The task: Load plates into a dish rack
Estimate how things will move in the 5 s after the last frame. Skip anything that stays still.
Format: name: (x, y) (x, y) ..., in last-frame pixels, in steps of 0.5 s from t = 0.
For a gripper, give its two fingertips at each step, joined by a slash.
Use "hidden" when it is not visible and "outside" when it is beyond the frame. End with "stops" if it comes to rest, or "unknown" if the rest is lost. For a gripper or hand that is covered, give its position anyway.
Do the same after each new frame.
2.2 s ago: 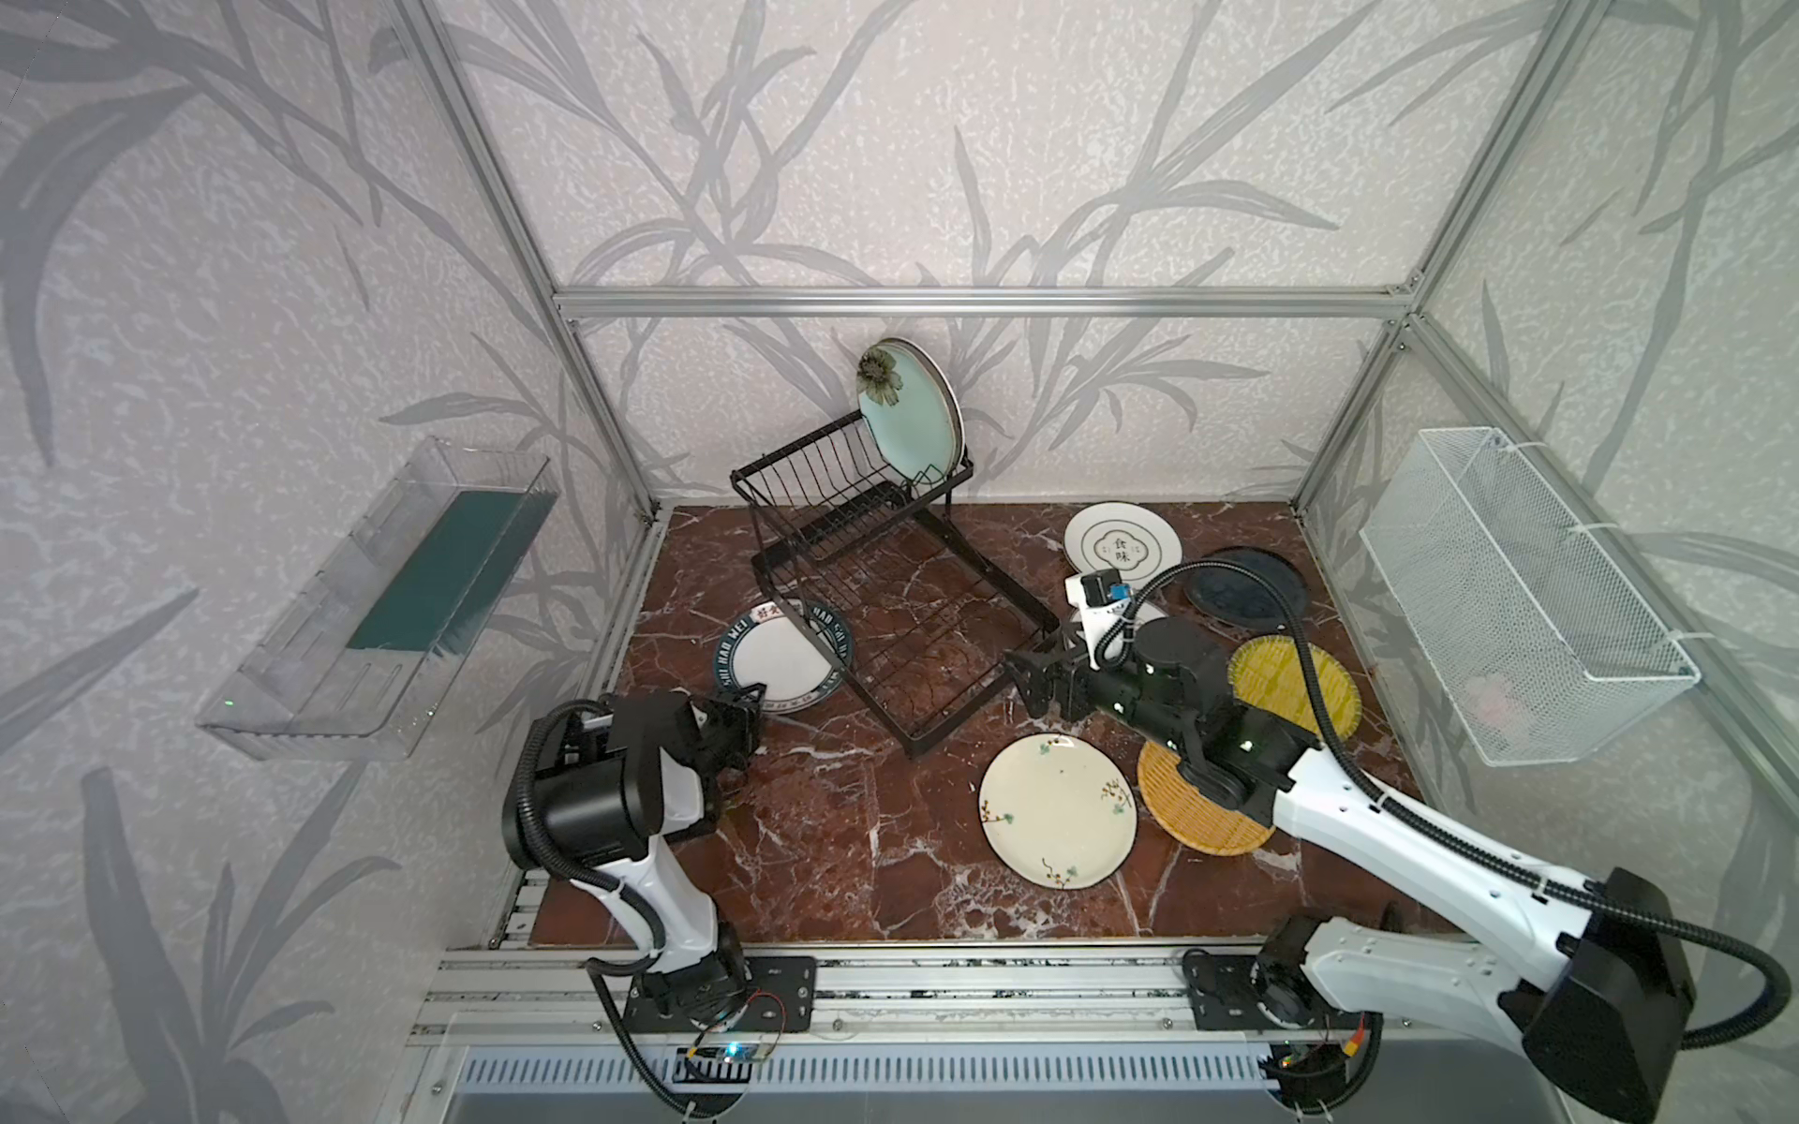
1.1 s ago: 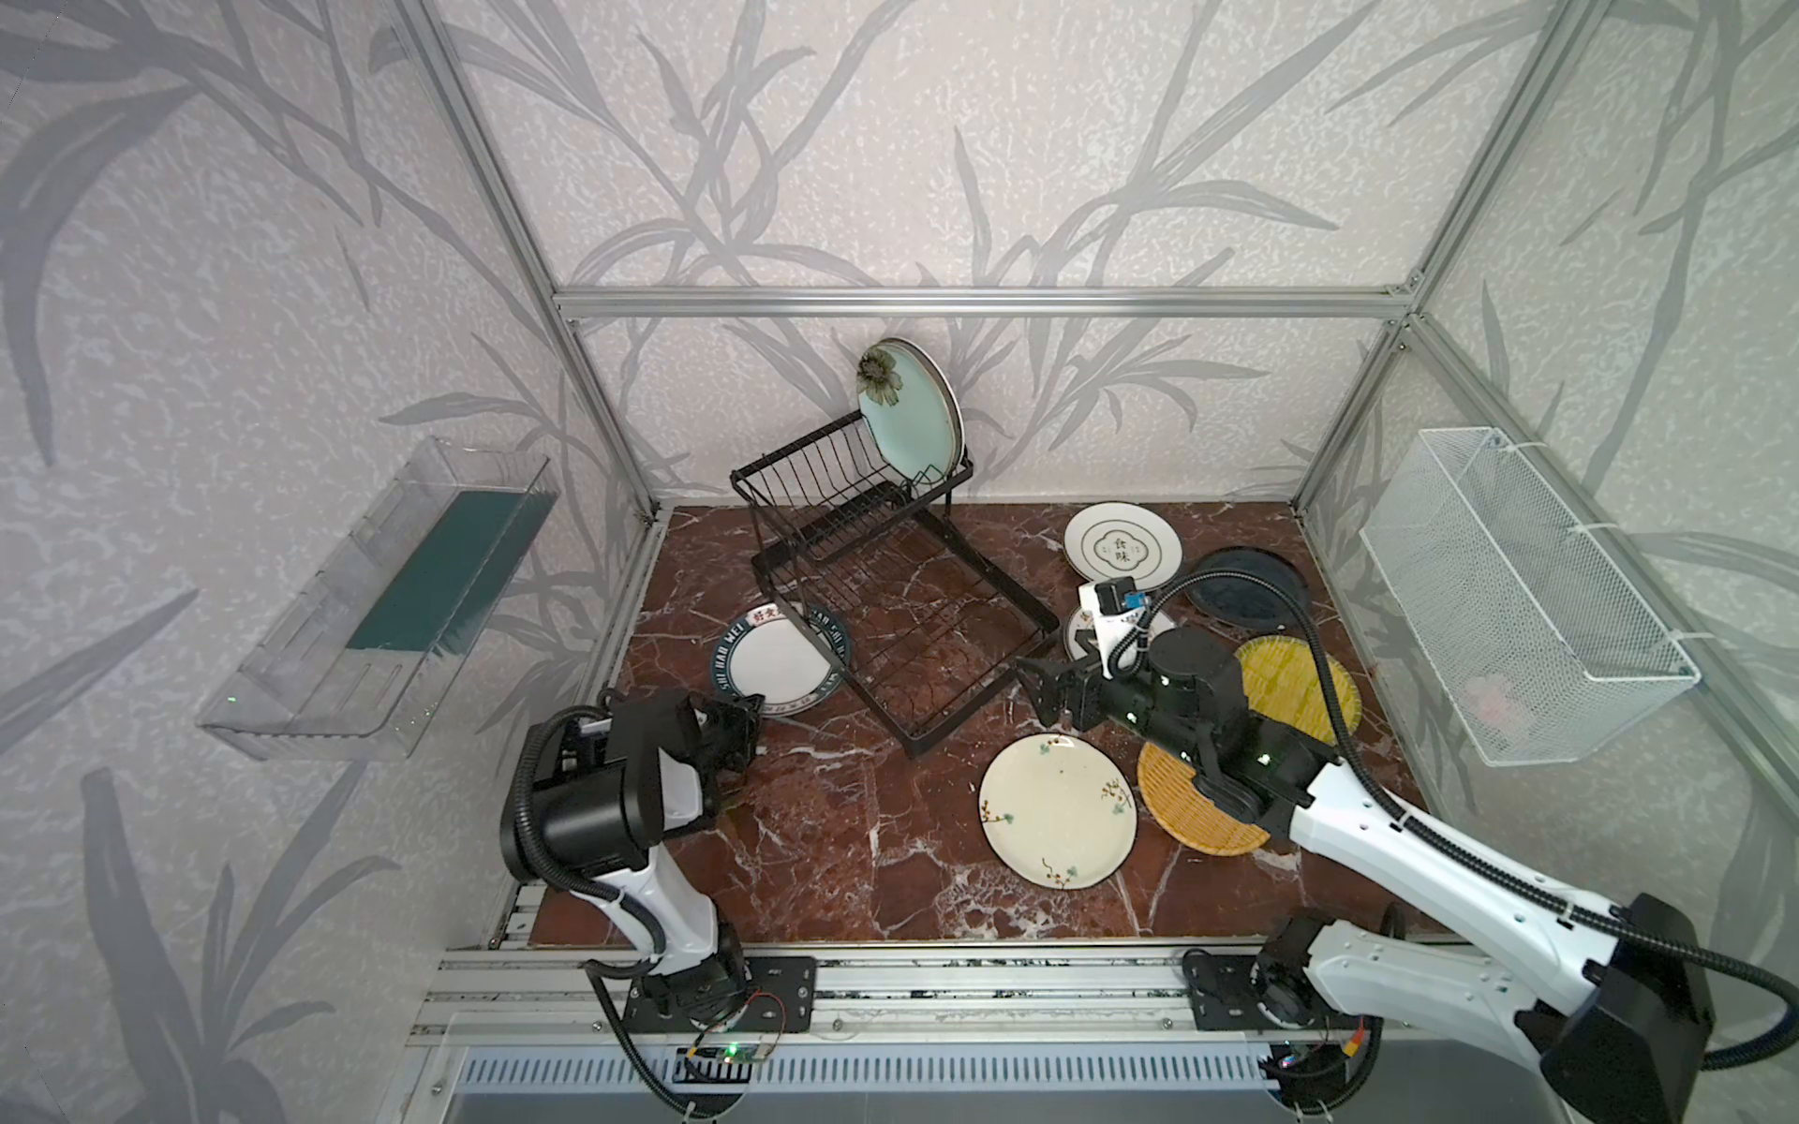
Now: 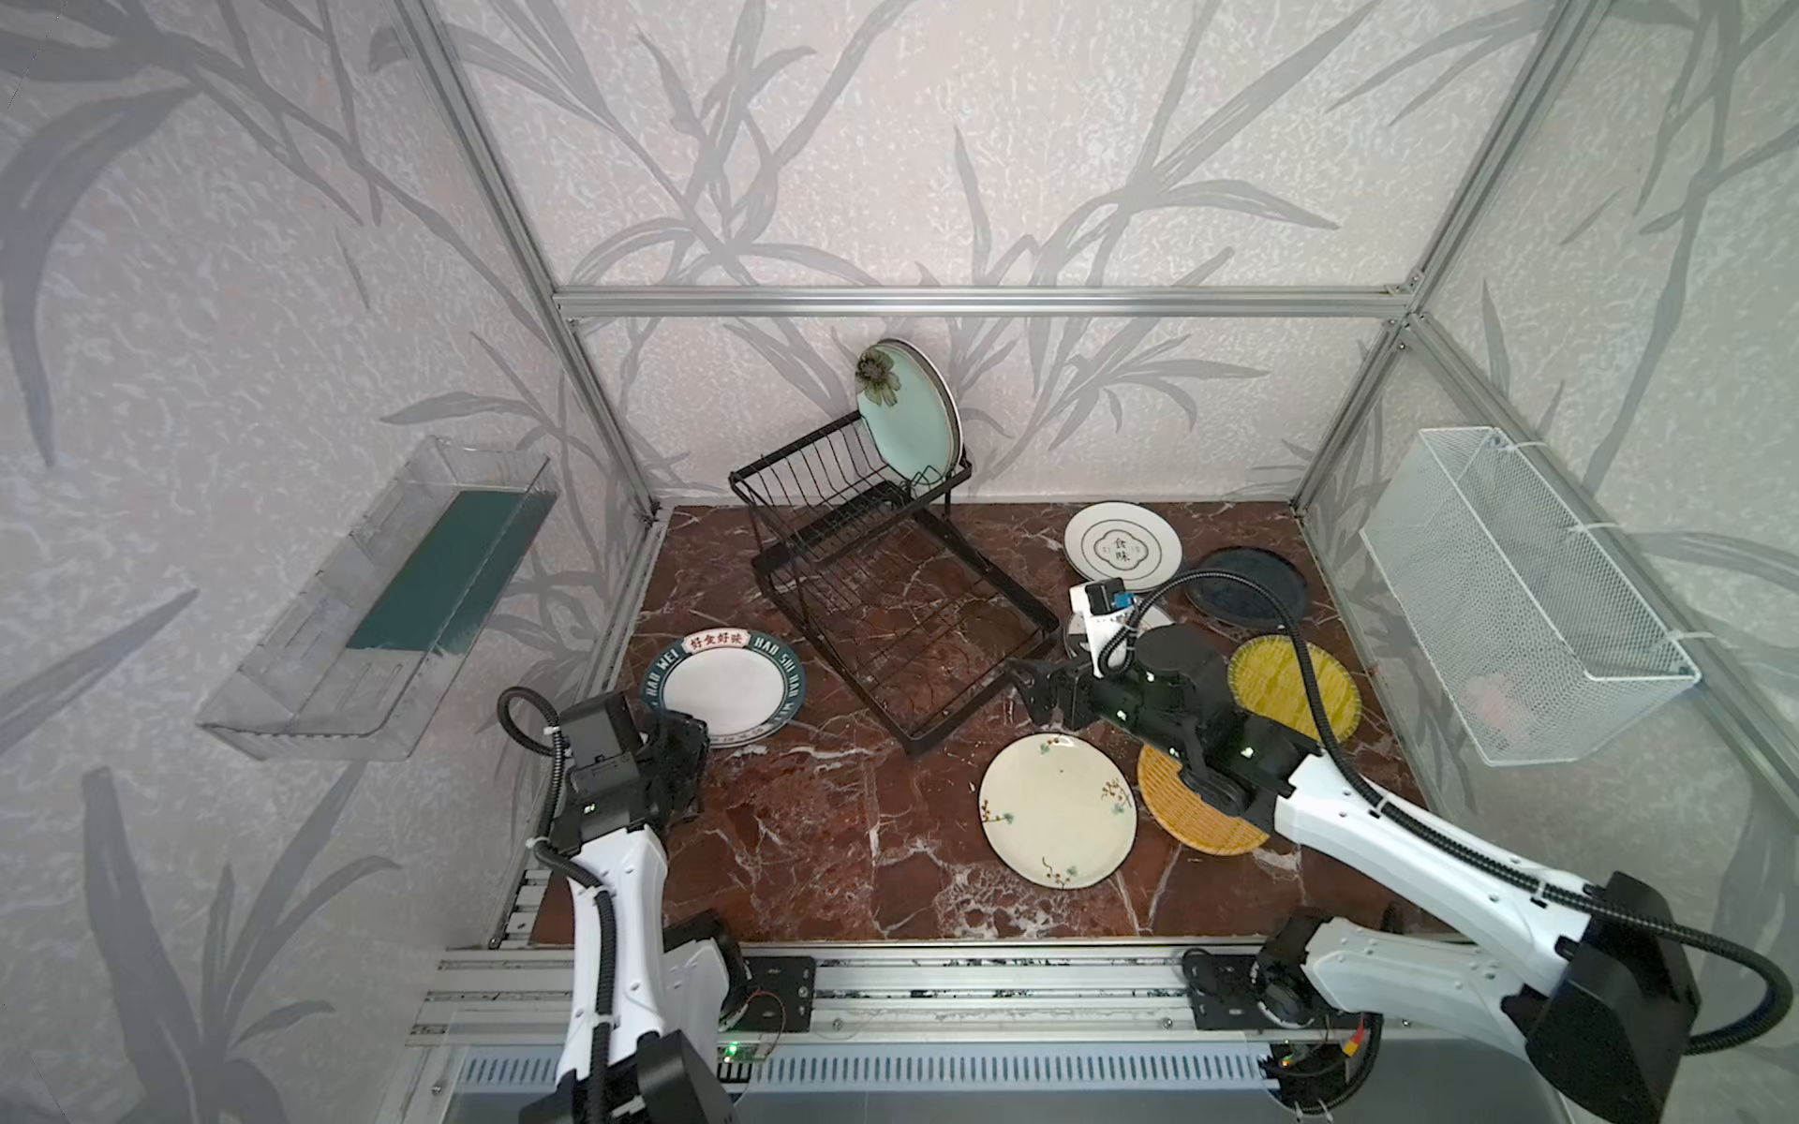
green-rimmed lettered plate: (725, 688) (815, 669) (950, 643) (969, 633) (987, 624) (998, 606) (1028, 530) (988, 424) (933, 376) (899, 379) (877, 384)
robot's left gripper: (706, 728)/(707, 727) (772, 700)/(773, 699) (899, 669)/(900, 668) (934, 654)/(935, 653) (941, 651)/(941, 650) (935, 652)/(944, 640) (827, 624)/(864, 604) (786, 630)/(842, 624) (761, 644)/(824, 641) stops
robot's right gripper: (1009, 662)/(1066, 640) (1018, 626)/(1069, 624) (1026, 613)/(1065, 622) (1037, 620)/(1055, 631) (1033, 635)/(1040, 642) (1046, 641)/(1048, 642) (1097, 580)/(1099, 581) (1057, 437)/(1061, 438) (947, 378)/(951, 378) (907, 388)/(911, 387) (910, 390)/(913, 389)

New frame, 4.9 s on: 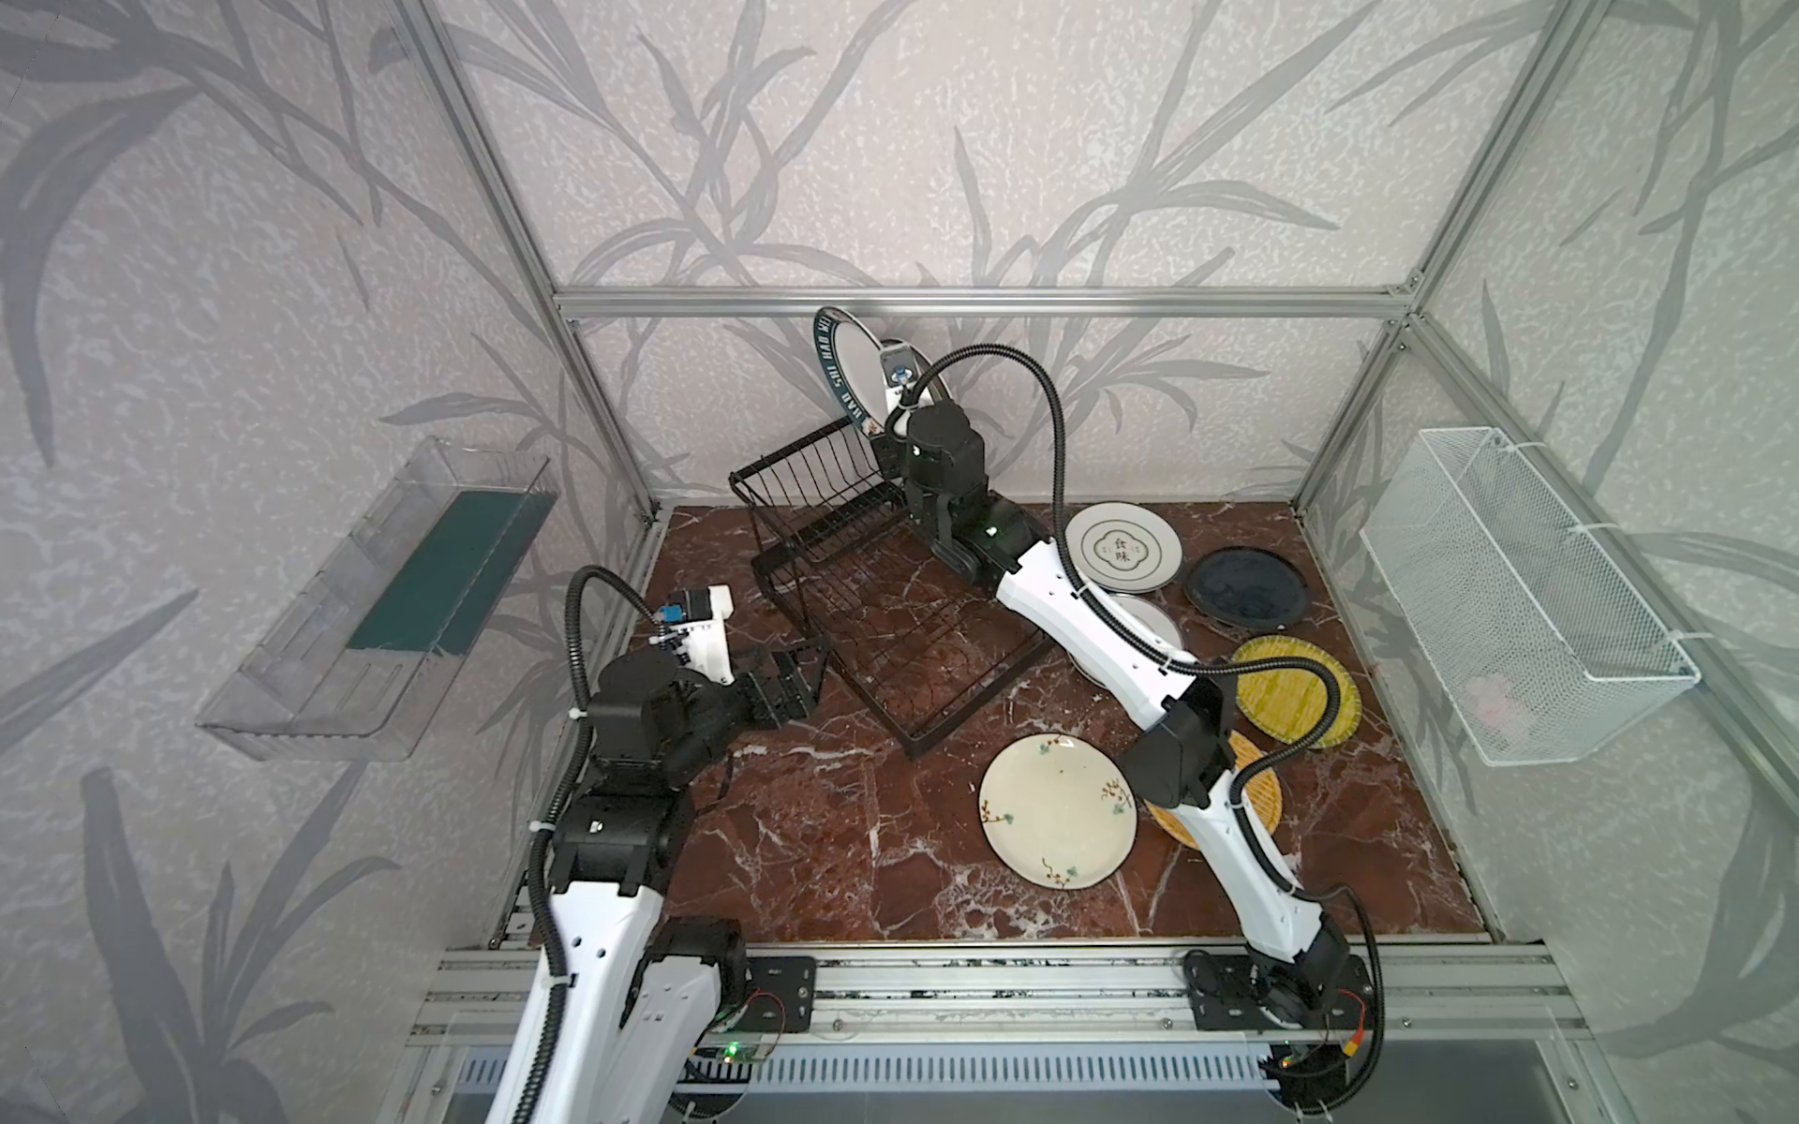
green-rimmed lettered plate: (871, 382) (893, 390) (891, 399) (891, 402) (883, 419) stops
robot's right gripper: (905, 390)/(909, 389) (924, 395)/(927, 395) (922, 406)/(925, 405) (922, 407)/(926, 406) (918, 424)/(921, 423) (915, 425)/(920, 424) (907, 428)/(924, 421) (903, 405)/(937, 394) (909, 393)/(955, 378) (903, 389)/(960, 370) (936, 412)/(1017, 380)

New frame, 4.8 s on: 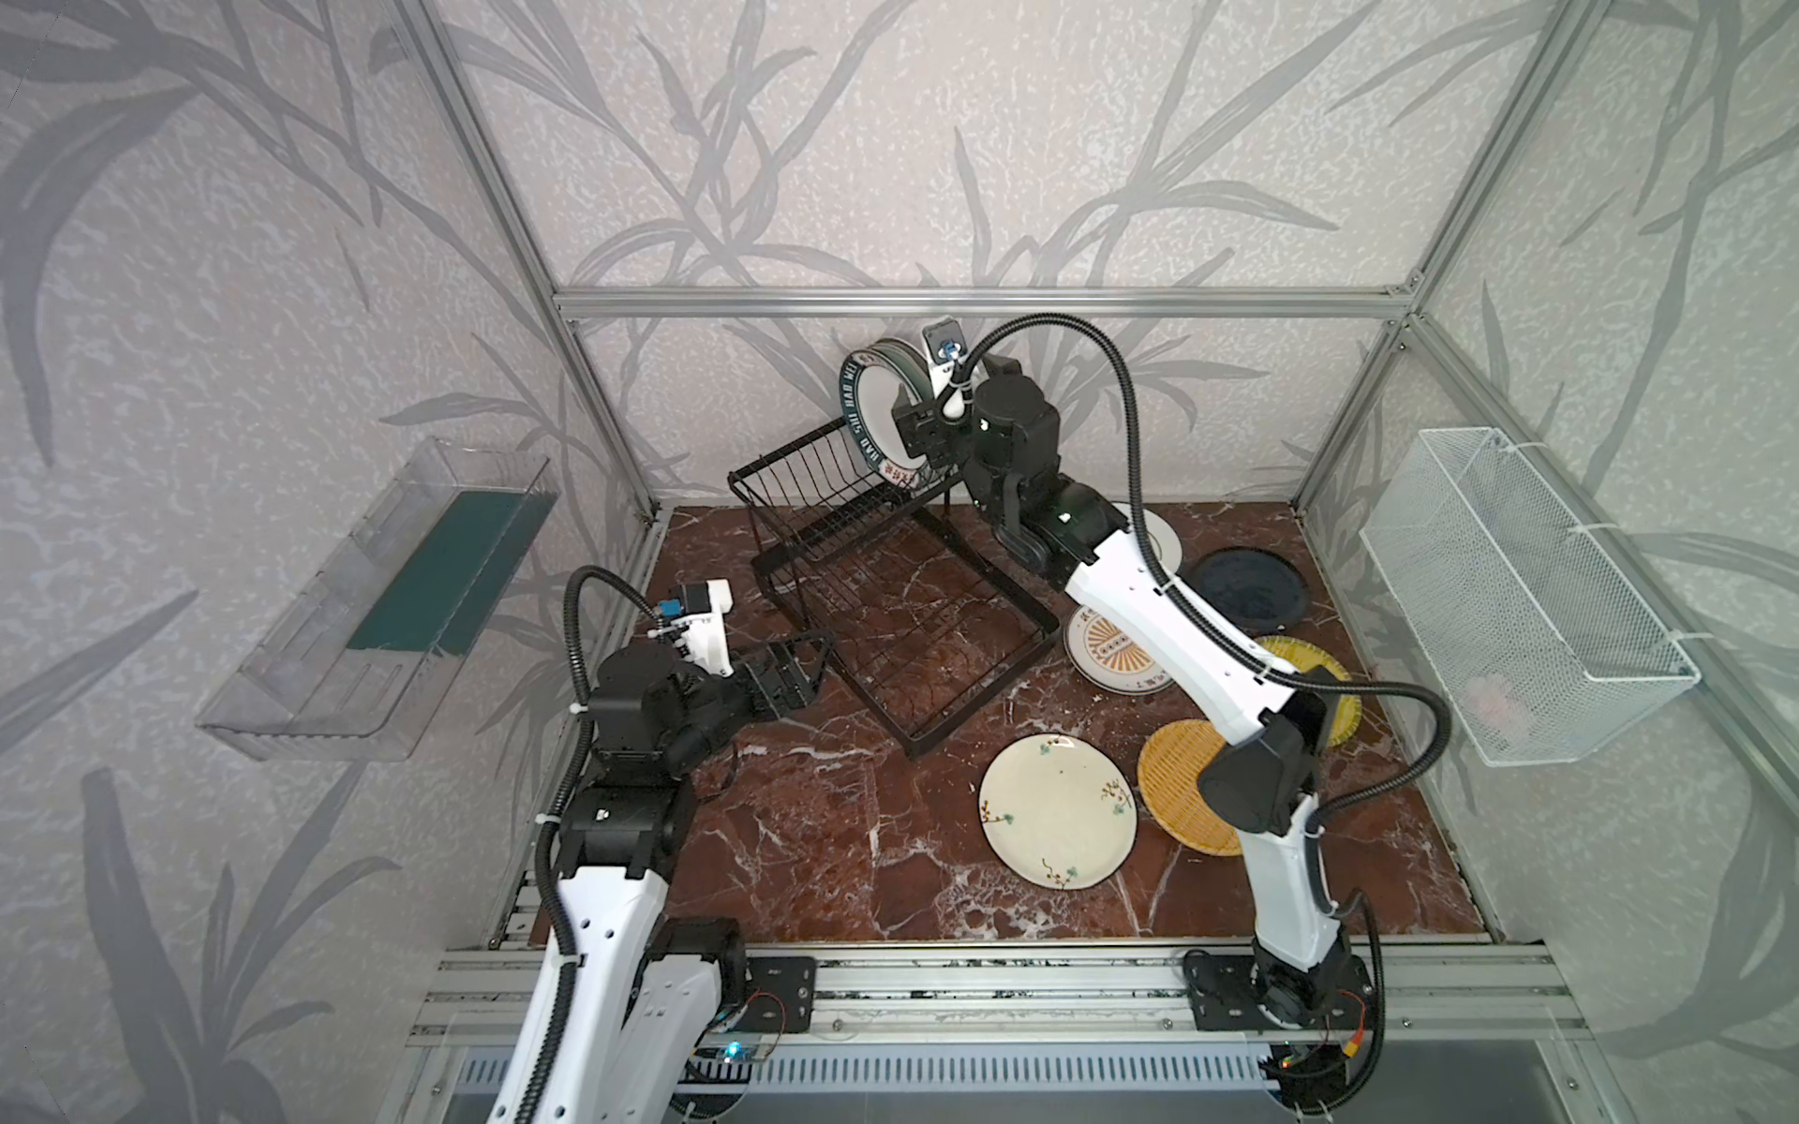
cream floral plate: (1057, 809) (1057, 809) (1057, 809) (1057, 809) (1057, 809) (1066, 807) (1065, 811) (1061, 813) (1061, 800) (1065, 771) (1079, 718)
robot's left gripper: (784, 642)/(834, 635) (814, 664)/(847, 642) (911, 775)/(947, 764) (962, 832)/(996, 825) (989, 824)/(1007, 820) (998, 818)/(1004, 816) (1004, 812)/(1004, 812) (993, 807)/(993, 807) (994, 798)/(994, 798) (998, 777)/(998, 777) (1012, 728)/(1012, 728)
robot's right gripper: (904, 385)/(977, 356) (1010, 510)/(1090, 484) (1091, 646)/(1150, 647) (1083, 658)/(1133, 663) (1086, 661)/(1134, 667) (1087, 664)/(1134, 671) (1089, 663)/(1137, 670) (1087, 664)/(1135, 671) (1088, 663)/(1135, 672) (1111, 648)/(1156, 663) (1141, 634)/(1173, 663)

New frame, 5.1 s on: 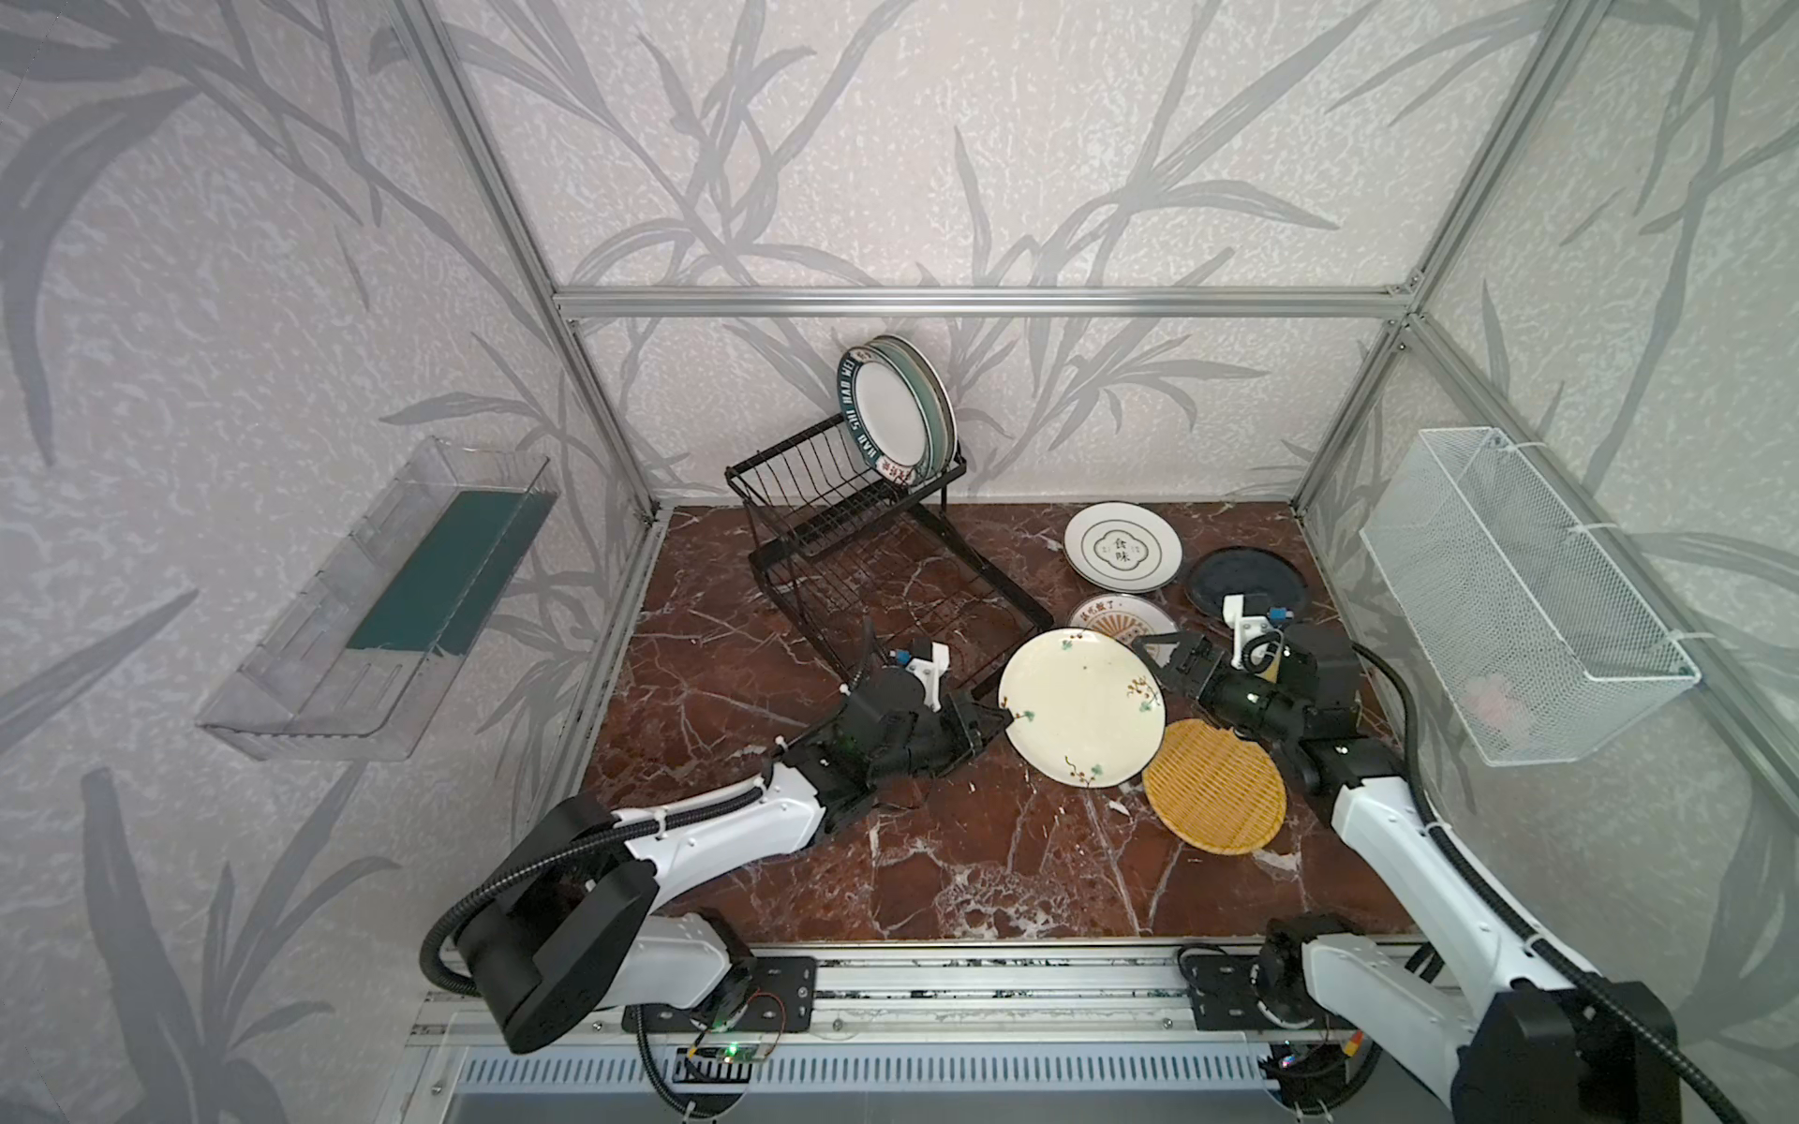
cream floral plate: (1082, 708) (1075, 691) (1080, 676) (1102, 666) (1088, 579) (970, 438) (890, 401) (859, 392) (855, 394) (862, 401) (865, 409)
robot's left gripper: (1012, 719)/(1012, 719) (1005, 695)/(1005, 695) (1002, 690)/(1003, 690) (927, 672)/(961, 652) (818, 656)/(885, 661) (774, 674)/(851, 682) (782, 678)/(856, 687) (796, 680)/(867, 693) stops
robot's right gripper: (1137, 641)/(1167, 669) (1123, 662)/(1139, 683) (1111, 682)/(1114, 689) (1138, 679)/(1140, 683) (1128, 594)/(1132, 596) (1021, 450)/(1028, 449) (922, 395)/(929, 393) (879, 380)/(886, 377) (882, 392)/(888, 389) (890, 400)/(896, 396) (892, 405)/(899, 402)

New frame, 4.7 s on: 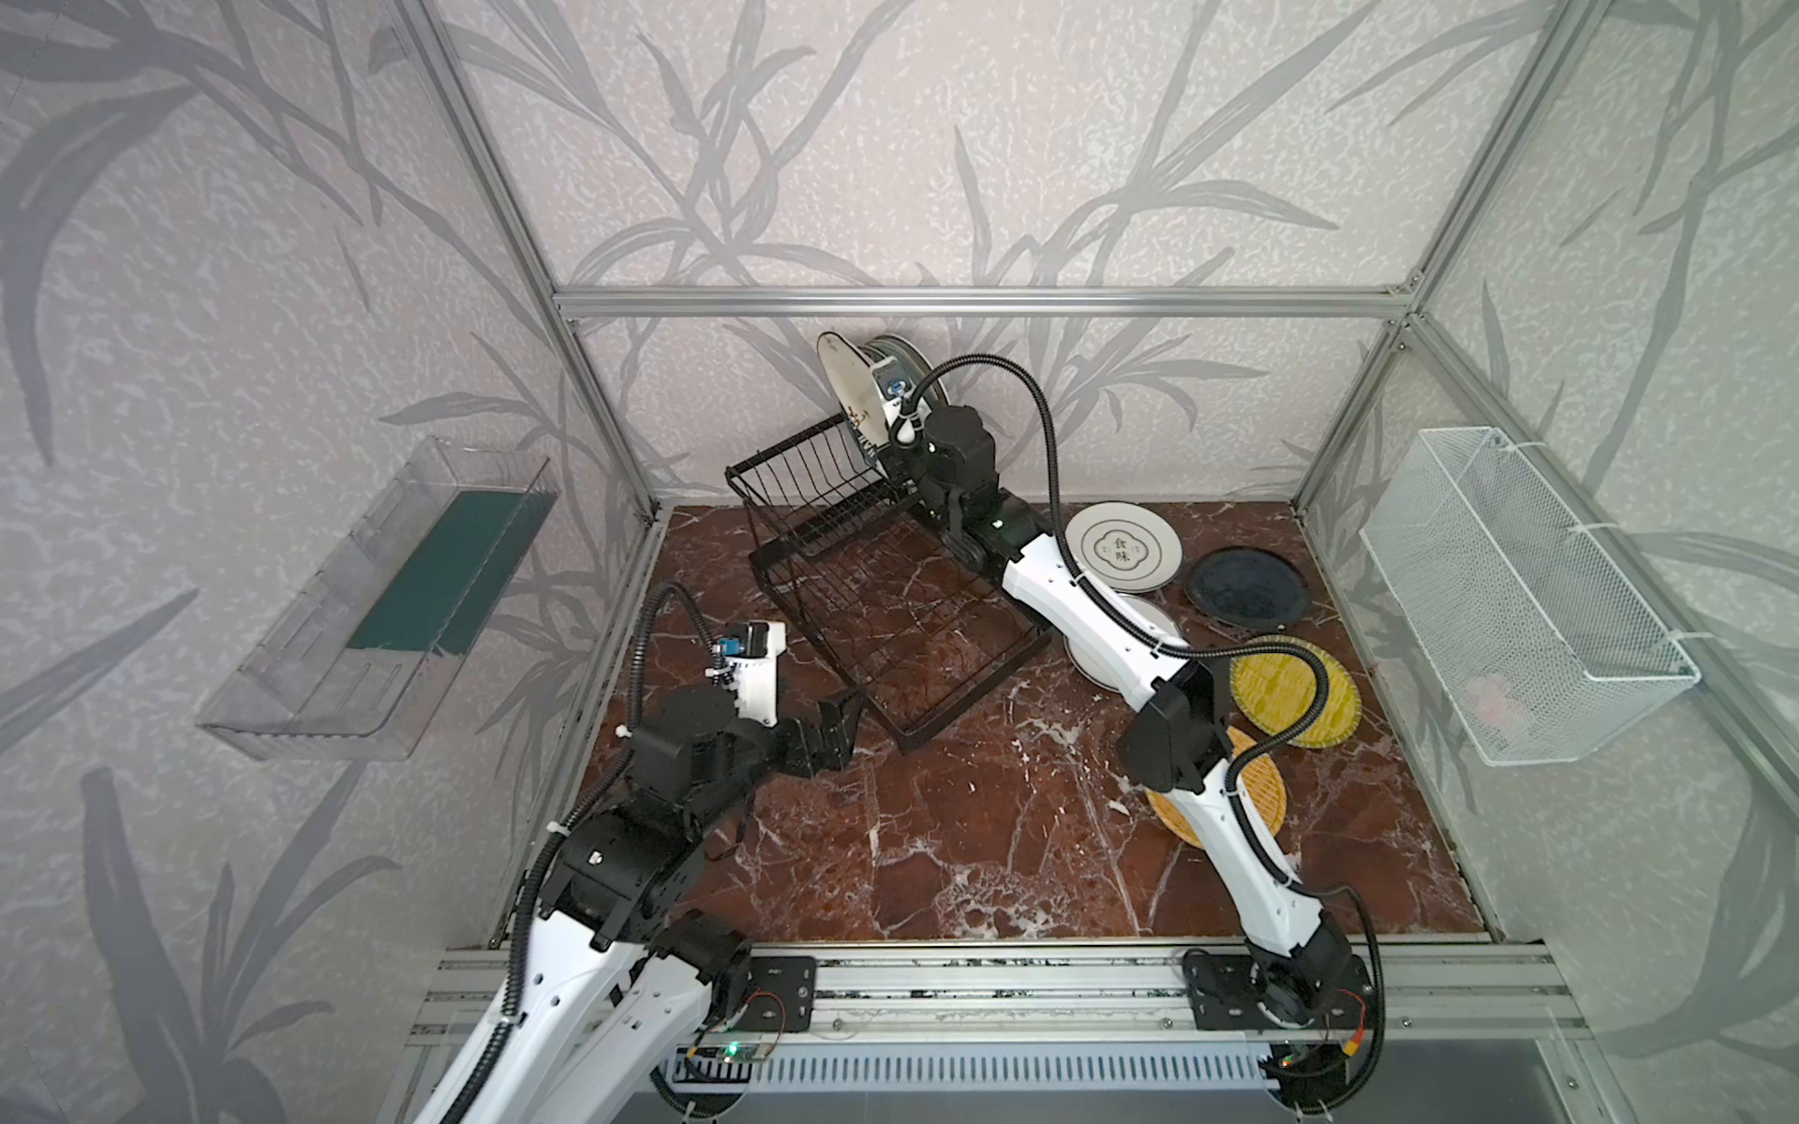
robot's left gripper: (800, 678)/(869, 691) (800, 678)/(868, 690) (800, 676)/(868, 686) (801, 676)/(868, 686) (801, 676)/(868, 686) (801, 676)/(868, 686) (802, 675)/(868, 685) (804, 674)/(870, 685) (801, 675)/(867, 682) (827, 721)/(883, 701) (863, 727)/(904, 703)
robot's right gripper: (891, 399)/(898, 396) (893, 411)/(899, 408) (892, 413)/(898, 410) (890, 423)/(896, 420) (885, 419)/(897, 413) (880, 406)/(903, 395) (876, 397)/(919, 378) (886, 390)/(938, 368) (889, 394)/(950, 364) (1012, 500)/(1071, 480) (998, 587)/(1043, 570)

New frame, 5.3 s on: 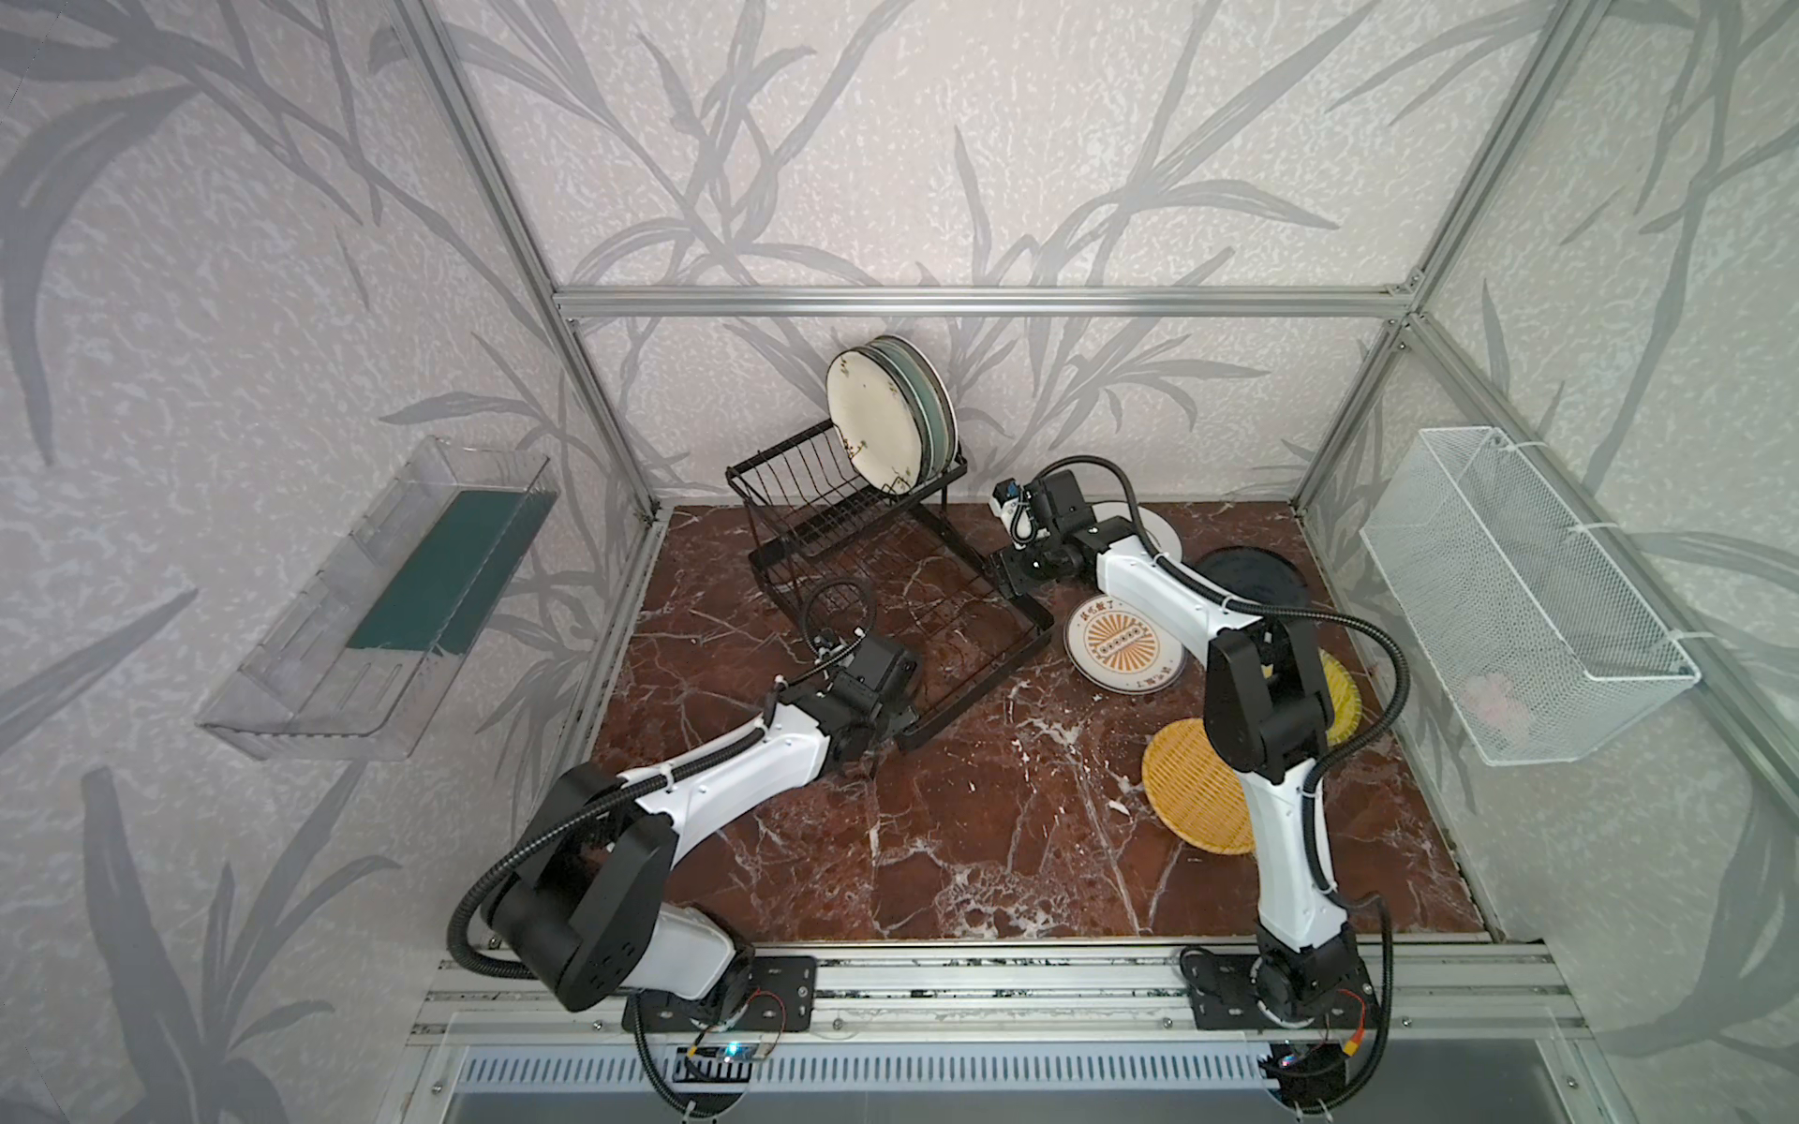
green-rimmed lettered plate: (885, 416) (885, 416) (897, 421) (910, 426) (930, 434) (978, 456) (988, 476) (995, 489) stops
cream floral plate: (874, 421) (874, 421) (885, 426) (896, 430) (917, 437) (963, 459) (972, 477) stops
black wire dish rack: (880, 570) (880, 570) (887, 575) (894, 580) (907, 589) (940, 608) (946, 626) stops
mint green flower plate: (902, 410) (902, 410) (915, 415) (928, 420) (950, 429) (997, 454) (1009, 475) (1017, 489) stops
robot's left gripper: (868, 722)/(903, 700) (877, 719)/(897, 707) (885, 712)/(889, 709) (881, 713)/(884, 710) (873, 727)/(875, 726) (872, 737)/(872, 737) (860, 753)/(860, 753) (851, 760)/(851, 760) (829, 764)/(850, 757) (798, 751)/(855, 728) (816, 680)/(882, 672)
robot's right gripper: (989, 573)/(1024, 558) (999, 595)/(1019, 586) (1008, 595)/(1015, 591) (1016, 598)/(1016, 598) (1035, 633)/(1035, 633) (1059, 678)/(1059, 678) (1061, 712)/(1061, 712) (1058, 728)/(1059, 728) (1038, 715)/(1068, 714) (1067, 673)/(1116, 675) (1139, 620)/(1185, 647)

